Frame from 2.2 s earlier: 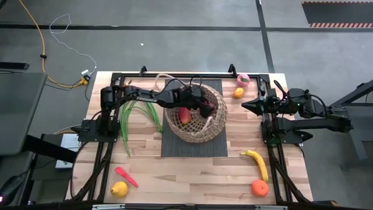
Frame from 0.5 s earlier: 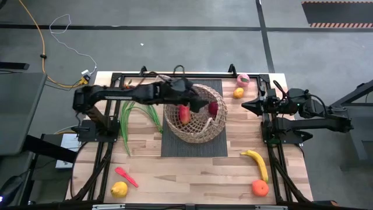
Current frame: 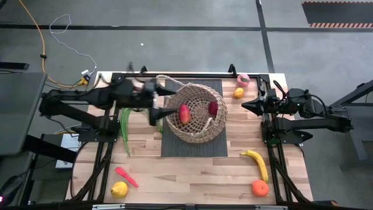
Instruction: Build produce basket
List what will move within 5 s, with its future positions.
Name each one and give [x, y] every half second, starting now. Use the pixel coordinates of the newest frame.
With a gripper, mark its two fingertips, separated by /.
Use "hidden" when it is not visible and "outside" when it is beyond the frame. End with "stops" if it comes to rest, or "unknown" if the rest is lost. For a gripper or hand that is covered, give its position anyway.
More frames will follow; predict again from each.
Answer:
robot's left gripper: [175, 93]/[176, 109] [144, 89]/[145, 104] [143, 95]/[143, 102] [143, 101]/[143, 101] stops
robot's right gripper: [241, 105]/[241, 105] [241, 105]/[241, 105] [241, 105]/[241, 105] [241, 106]/[241, 106] [241, 105]/[241, 105] [240, 103]/[240, 103] [236, 110]/[238, 103] [248, 128]/[255, 121] [248, 154]/[258, 147] [250, 159]/[260, 150] [249, 160]/[257, 152]

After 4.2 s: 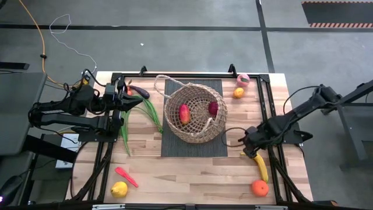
yellow banana: [259, 163] [259, 163] [259, 162] [257, 156] [249, 128] [242, 99] [225, 95] [195, 103] [185, 111] [188, 112] [187, 115]
robot's right gripper: [250, 156]/[261, 148] [248, 160]/[259, 151] [249, 159]/[255, 154] [252, 151]/[255, 147] [241, 101]/[244, 97] [241, 88]/[243, 83] [233, 82]/[236, 77] [187, 91]/[189, 87] [184, 105]/[187, 102] [188, 96]/[191, 93] [181, 108]/[184, 104]

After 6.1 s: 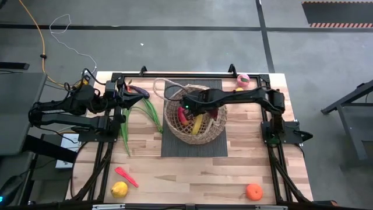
robot's right gripper: [194, 111]/[198, 109] [194, 115]/[198, 113] [194, 115]/[198, 113] [192, 116]/[200, 112] [184, 121]/[193, 116] [179, 125]/[181, 118] [214, 113]/[216, 102] [227, 109]/[228, 100] [227, 107]/[229, 98] [224, 108]/[225, 100] [224, 107]/[225, 99]

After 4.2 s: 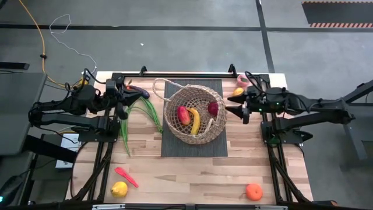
red plastic knife: [126, 177] [126, 177] [126, 177] [126, 177] [126, 177] [126, 177] [126, 177] [126, 177] [127, 176] [128, 175] [132, 168]
robot's left gripper: [144, 93]/[144, 93] [143, 90]/[144, 100] [143, 89]/[144, 101] [143, 89]/[144, 101] [155, 109]/[155, 121] [138, 150]/[131, 163] [126, 166]/[119, 178] [127, 163]/[120, 175] [127, 163]/[120, 174] [126, 165]/[122, 170] [124, 166]/[121, 169]
robot's right gripper: [225, 107]/[227, 99] [224, 107]/[225, 99] [224, 108]/[225, 99] [233, 106]/[233, 105] stops

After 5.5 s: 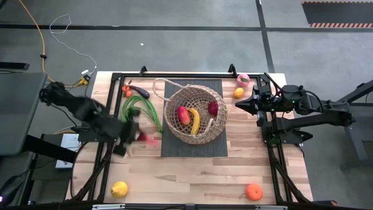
red plastic knife: [146, 139] [149, 97] [163, 97] [177, 101] [191, 105] [200, 110] [203, 108] [203, 106] [200, 105] [199, 103] [198, 101]
robot's left gripper: [146, 135]/[145, 140] [155, 99]/[155, 105] [168, 99]/[168, 104] [169, 94]/[169, 99] [187, 101]/[188, 105] [192, 112]/[193, 116] [195, 111]/[197, 114] [195, 107]/[197, 111] [197, 102]/[201, 111] [197, 115]/[202, 121] [200, 112]/[206, 118]

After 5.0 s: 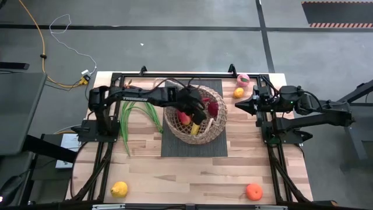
robot's left gripper: [200, 112]/[206, 118] [190, 85]/[195, 93] [156, 84]/[158, 96] [145, 89]/[146, 101] [146, 93]/[146, 94] stops
robot's right gripper: [235, 105]/[235, 105] [235, 105]/[235, 105] [235, 104]/[235, 104] [235, 104]/[235, 104] [235, 103]/[235, 103] [235, 102]/[235, 101] [230, 104]/[234, 96] [239, 80]/[251, 78] [238, 88]/[250, 93] [233, 89]/[244, 96] [233, 92]/[244, 99]

